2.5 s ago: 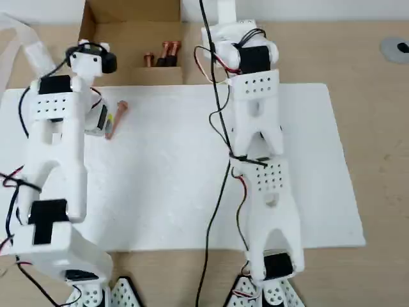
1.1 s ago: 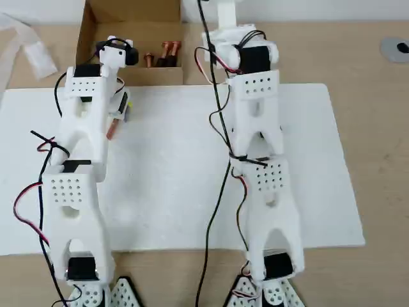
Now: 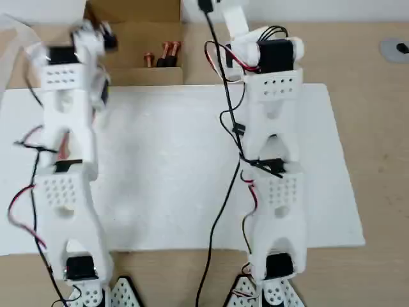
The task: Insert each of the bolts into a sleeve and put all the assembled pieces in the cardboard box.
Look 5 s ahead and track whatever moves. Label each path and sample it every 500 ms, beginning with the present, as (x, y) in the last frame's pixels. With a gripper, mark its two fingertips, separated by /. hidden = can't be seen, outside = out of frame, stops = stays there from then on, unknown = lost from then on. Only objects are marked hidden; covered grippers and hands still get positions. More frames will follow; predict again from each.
copper bolt: (95, 104) (75, 98) (72, 138) (62, 135) (61, 136) (61, 136) (61, 136) (61, 136) (58, 140) (54, 144) (56, 145)
black sleeve: (242, 130) (242, 130) (242, 130) (242, 130) (242, 130) hidden hidden (239, 140) (229, 118) (217, 90) (202, 78)
left gripper: (102, 97)/(92, 96) (81, 78)/(69, 80) (75, 118)/(62, 122) (66, 126)/(54, 130) (65, 127)/(54, 131) (66, 127)/(54, 131) (66, 127)/(54, 131) (66, 127)/(54, 131) (63, 129)/(51, 134) (59, 132)/(46, 137) (61, 131)/(47, 137)
right gripper: (231, 69)/(245, 64) (251, 127)/(263, 116) (249, 134)/(263, 120) (252, 137)/(267, 122) (241, 139)/(255, 122) (237, 138)/(249, 122) (238, 140)/(247, 126) (238, 144)/(244, 134) (227, 123)/(235, 114) (213, 96)/(223, 87) (197, 83)/(208, 74)

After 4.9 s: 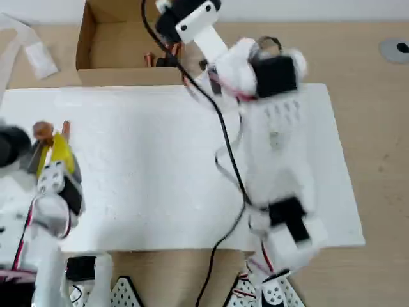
copper bolt: (51, 148) (75, 135) (99, 122) (115, 128) (129, 139) (142, 148) (152, 149) (162, 150) (169, 151) hidden hidden
black sleeve: (207, 68) (181, 117) (154, 165) (150, 176) (151, 177) (152, 177) hidden hidden hidden hidden hidden
left gripper: (56, 134)/(42, 140) (80, 120)/(65, 127) (103, 107)/(89, 113) (119, 113)/(104, 119) (133, 125)/(117, 129) (143, 136)/(126, 138) (137, 145)/(116, 145) (132, 154)/(106, 152) (113, 157)/(86, 155) (55, 144)/(36, 147) (64, 153)/(38, 157)
right gripper: (202, 74)/(213, 65) (175, 122)/(188, 111) (148, 170)/(162, 158) (143, 181)/(157, 167) (145, 182)/(158, 167) (147, 181)/(160, 166) (151, 171)/(165, 159) (156, 162)/(170, 152) (157, 134)/(171, 127) (143, 57)/(155, 53) (139, 64)/(153, 59)

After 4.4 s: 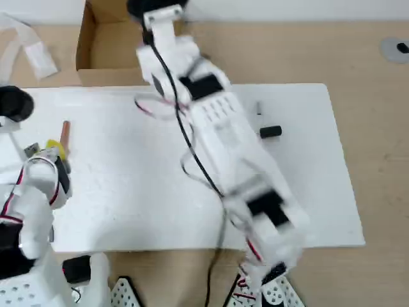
copper bolt: hidden hidden (140, 61) (132, 63) (131, 63) (131, 63) (131, 63) (131, 63) (131, 63) (131, 63) hidden
copper bolt: (64, 141) (64, 141) (64, 141) (64, 141) (64, 141) (64, 141) (68, 140) (69, 132) (97, 133) (106, 136) (106, 136)
left gripper: (53, 141)/(36, 145) (61, 152)/(36, 156) (75, 155)/(44, 159) (68, 157)/(41, 162) (68, 156)/(43, 159) (76, 149)/(54, 150) (75, 146)/(62, 144) (68, 140)/(59, 134) (89, 140)/(85, 131) (99, 142)/(95, 132) (102, 130)/(91, 122)
right gripper: (144, 56)/(157, 51) (139, 65)/(150, 60) (142, 63)/(166, 54) (162, 58)/(183, 49) (166, 58)/(186, 49) (166, 58)/(186, 49) (166, 58)/(186, 49) (166, 58)/(186, 49) (169, 58)/(189, 49) stops

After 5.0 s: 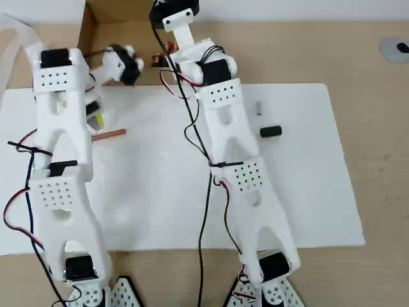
copper bolt: (106, 136) (106, 136) (106, 136) (106, 136) (107, 138) (105, 143) (78, 130) (47, 108) (54, 123) (61, 137) (61, 137)
left gripper: (102, 130)/(91, 122) (90, 143)/(95, 130) (87, 149)/(94, 134) (89, 149)/(93, 135) (91, 149)/(93, 137) (91, 150)/(93, 139) (72, 124)/(69, 119) (51, 90)/(39, 94) (59, 104)/(46, 108) (66, 118)/(52, 121) (66, 118)/(52, 121)
right gripper: (172, 58)/(192, 49) (172, 58)/(192, 49) (172, 58)/(192, 49) (172, 58)/(192, 49) (172, 58)/(192, 49) (173, 57)/(193, 48) (202, 57)/(223, 51) (252, 74)/(275, 74) (265, 106)/(286, 112) (263, 124)/(281, 135) (267, 124)/(282, 137)

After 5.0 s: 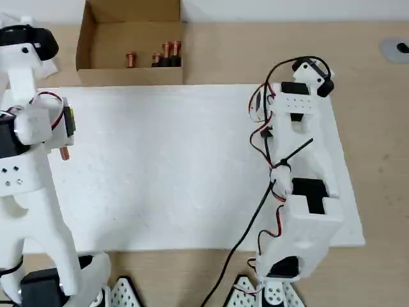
copper bolt: (61, 137) (61, 137) (61, 137) (61, 137) (61, 137) (61, 137) (64, 126) (71, 108) (77, 90) (108, 93) (137, 99)
black sleeve: (271, 132) (269, 131) (267, 127) (267, 129) (257, 122) (241, 104) (222, 98) (205, 105) (187, 112) (183, 120) (176, 134)
left gripper: (66, 118)/(52, 121) (66, 118)/(52, 121) (66, 118)/(52, 121) (66, 118)/(52, 121) (66, 118)/(52, 121) (66, 118)/(52, 121) (69, 108)/(56, 112) (75, 92)/(61, 96) (81, 77)/(66, 81) (110, 79)/(96, 84) (138, 86)/(123, 92)
right gripper: (267, 124)/(282, 137) (265, 125)/(276, 137) (265, 122)/(273, 132) (267, 122)/(275, 132) (256, 115)/(264, 126) (239, 98)/(249, 105) (219, 94)/(231, 96) (200, 106)/(213, 102) (180, 117)/(195, 107) (175, 124)/(191, 114) (168, 138)/(184, 126)

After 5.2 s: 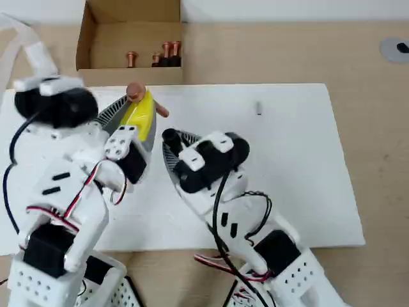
copper bolt: (149, 102) (157, 114) (157, 119) (155, 120) (160, 124) (160, 122) (153, 116) (157, 116) (159, 117) (159, 122) (162, 127)
left gripper: (148, 91)/(132, 97) (157, 106)/(141, 110) (158, 111)/(142, 115) (157, 111)/(141, 114) (163, 114)/(146, 117) (162, 111)/(146, 115) (155, 104)/(139, 108) (159, 105)/(143, 109) (161, 108)/(145, 111) (160, 113)/(144, 116) (163, 119)/(147, 122)

